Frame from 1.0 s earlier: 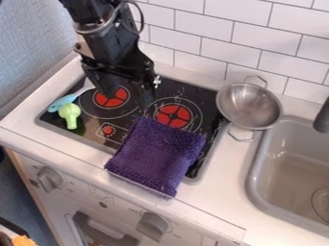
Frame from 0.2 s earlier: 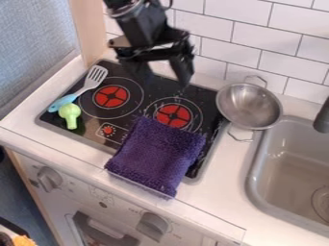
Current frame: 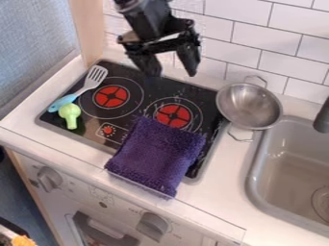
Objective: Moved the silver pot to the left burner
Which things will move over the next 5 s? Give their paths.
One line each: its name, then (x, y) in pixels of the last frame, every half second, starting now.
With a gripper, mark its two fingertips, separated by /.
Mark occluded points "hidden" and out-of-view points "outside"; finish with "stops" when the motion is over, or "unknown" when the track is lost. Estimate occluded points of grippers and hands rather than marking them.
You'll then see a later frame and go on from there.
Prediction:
silver pot: (249, 107) (249, 107) (250, 107) (253, 107) (255, 107) (254, 102) (226, 70) (173, 46) (152, 61) (131, 77) (126, 80)
black robot gripper: (156, 77)/(193, 75) (178, 90)/(212, 86) (202, 98)/(230, 97) (217, 102)/(231, 102) (227, 105)/(231, 106) (225, 101)/(230, 102) (194, 73)/(200, 72) (144, 52)/(150, 50) (125, 66)/(131, 64) (107, 80)/(113, 78) (98, 85)/(115, 79)

